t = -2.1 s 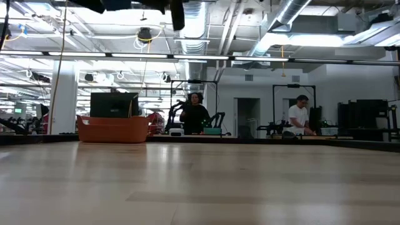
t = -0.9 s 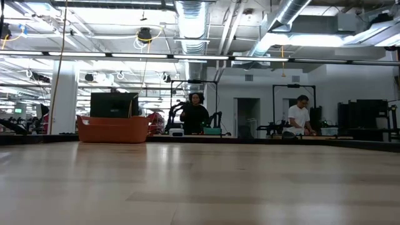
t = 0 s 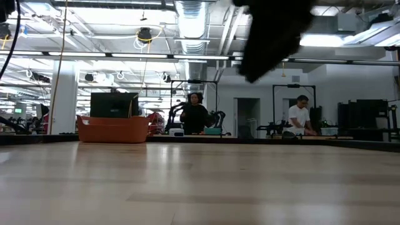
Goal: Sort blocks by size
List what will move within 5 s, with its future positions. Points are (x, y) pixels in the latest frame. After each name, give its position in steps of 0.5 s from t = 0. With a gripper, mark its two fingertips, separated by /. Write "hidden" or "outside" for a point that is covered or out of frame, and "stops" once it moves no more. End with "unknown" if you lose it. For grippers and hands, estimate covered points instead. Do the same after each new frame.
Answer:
robot's left gripper: outside (10, 47)/outside (35, 42)/(8, 35) (37, 42)/(10, 35) (36, 42)/(10, 35) (68, 24)/(50, 22) outside (123, 3)/outside outside outside outside
robot's right gripper: (239, 74)/(248, 82) outside outside outside outside (371, 129)/(375, 128) outside/(208, 7) outside outside outside outside/(153, 1)

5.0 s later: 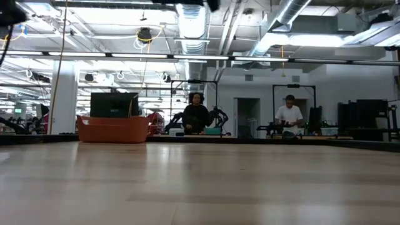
robot's left gripper: outside outside outside (29, 43)/outside (28, 51)/outside (28, 51)/outside (42, 47)/outside (86, 20)/(54, 10) (118, 1)/outside outside (85, 0)/outside
robot's right gripper: outside/(153, 1) (159, 15)/(174, 32) (344, 90)/(354, 95) outside outside outside outside (169, 24)/(177, 29) outside outside outside

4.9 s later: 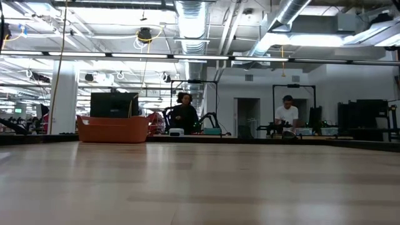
robot's left gripper: outside (7, 27)/outside outside outside (43, 28)/(7, 9) (67, 17)/(51, 5) (48, 47)/(19, 29) outside (37, 36)/outside (84, 74)/(68, 66) (101, 86)/(96, 84)
robot's right gripper: outside outside outside/(143, 0) outside/(171, 5) (237, 10)/(239, 21) (249, 29)/(249, 39) (276, 54)/(274, 61) (300, 39)/(295, 47) (306, 26)/(300, 35) (302, 41)/(298, 47) (300, 62)/(298, 65)

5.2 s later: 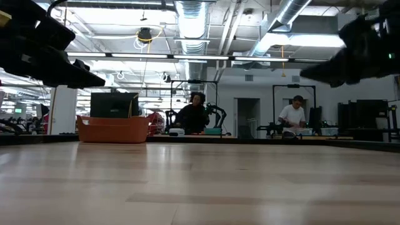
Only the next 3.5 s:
robot's left gripper: (103, 83)/(98, 82) (107, 84)/(103, 82) (109, 83)/(106, 80) (107, 88)/(104, 86) stops
robot's right gripper: (301, 74)/(300, 76) (310, 105)/(309, 105) (308, 87)/(307, 87) stops

